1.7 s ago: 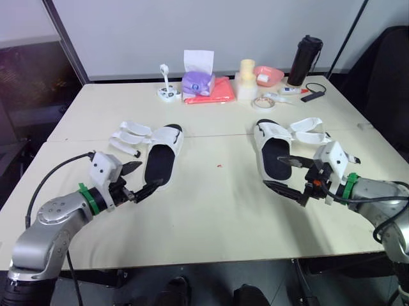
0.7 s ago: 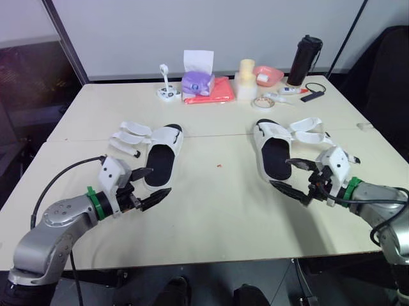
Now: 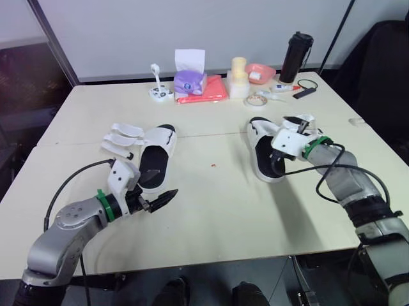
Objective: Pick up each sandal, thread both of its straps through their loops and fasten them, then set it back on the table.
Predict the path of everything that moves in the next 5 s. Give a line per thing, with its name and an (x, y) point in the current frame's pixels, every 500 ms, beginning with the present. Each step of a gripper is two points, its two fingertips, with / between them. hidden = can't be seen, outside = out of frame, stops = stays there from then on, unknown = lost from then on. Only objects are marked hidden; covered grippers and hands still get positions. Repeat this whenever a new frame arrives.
white and black sandal: (268, 148) (264, 147) (260, 146) (254, 160) (249, 188) (248, 201) (245, 191) (243, 183) stops
left gripper: (160, 171)/(178, 189) (160, 172)/(180, 191) (161, 172)/(181, 191) (165, 170)/(184, 189) (170, 170)/(188, 189) (173, 170)/(190, 189) (173, 170)/(191, 189) (173, 170)/(191, 189) (174, 164)/(190, 184) (181, 156)/(192, 177) (184, 155)/(194, 177)
right gripper: (271, 134)/(264, 147) (267, 125)/(260, 139) (261, 122)/(258, 134) (248, 142)/(251, 148) (236, 175)/(240, 180) (231, 194)/(235, 198) (231, 182)/(235, 186) (231, 171)/(235, 177) (245, 169)/(252, 187) (262, 157)/(254, 181) (249, 166)/(244, 181)

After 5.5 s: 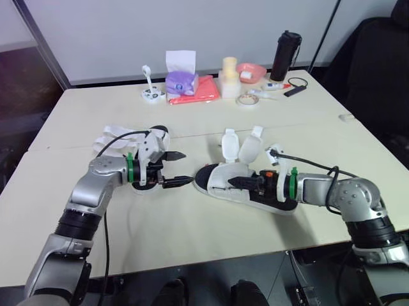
white and black sandal: (243, 185) (239, 189) (237, 191) (238, 193) (239, 193) (243, 193) stops
left gripper: (187, 156)/(195, 179) (188, 156)/(197, 180) (189, 157)/(199, 181) (190, 159)/(199, 184) (193, 170)/(200, 189) (204, 193)/(206, 196) (213, 196)/(213, 200) stops
right gripper: (228, 181)/(232, 185) (226, 187)/(230, 189) (228, 192)/(231, 193) (231, 197)/(235, 193) (242, 190)/(243, 186) (267, 163)/(256, 175) (263, 153)/(252, 164) (246, 153)/(237, 159) (228, 145)/(223, 144) (221, 133)/(217, 132) (224, 139)/(222, 137)

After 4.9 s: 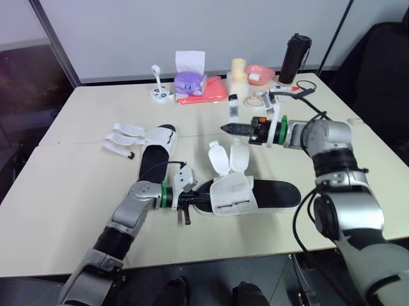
right gripper: (223, 129)/(220, 128) (228, 175)/(226, 177) (235, 205)/(233, 211) (244, 210)/(241, 223) (254, 216)/(250, 235) (249, 219)/(245, 233) (240, 222)/(237, 227) (237, 214)/(234, 215) (237, 198)/(235, 199) (237, 182)/(235, 182) (236, 175)/(234, 175)

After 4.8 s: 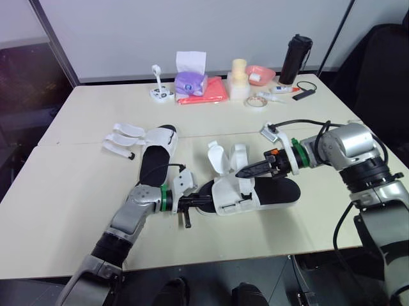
white and black sandal: (245, 192) (245, 192) (245, 192) (247, 194) (250, 197) (252, 200) stops
right gripper: (237, 175)/(235, 176) (235, 174)/(233, 175) (235, 178)/(233, 178) (239, 182)/(237, 183) (240, 192)/(238, 193) (242, 199)/(237, 206) (256, 197)/(253, 212) (263, 208)/(259, 224) (255, 221)/(248, 233) (237, 229)/(235, 231) (246, 241)/(244, 244)

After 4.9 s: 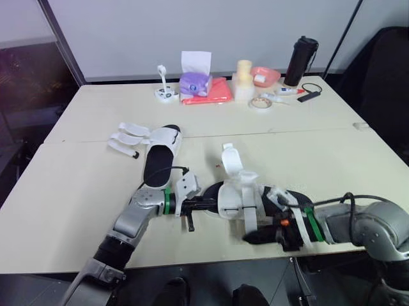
right gripper: (244, 237)/(242, 239) (254, 261)/(253, 264) (251, 238)/(251, 241) (241, 200)/(240, 201) (240, 179)/(238, 179) (244, 164)/(241, 163) (238, 164)/(235, 164) (237, 163)/(234, 161) (247, 159)/(245, 157) (249, 164)/(247, 163) (251, 169)/(249, 168)

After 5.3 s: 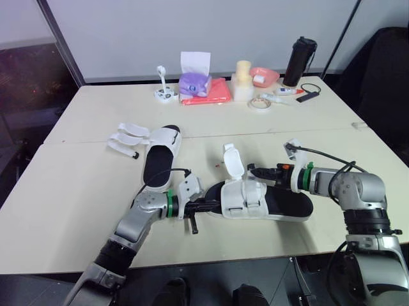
right gripper: (252, 172)/(250, 171) (259, 177)/(257, 175) (263, 145)/(261, 143) (237, 162)/(234, 161) (216, 164)/(213, 163) (210, 159)/(207, 158) (208, 152)/(205, 151) (206, 145)/(203, 145) (209, 151)/(206, 150) (212, 159)/(209, 159) (213, 198)/(212, 200)

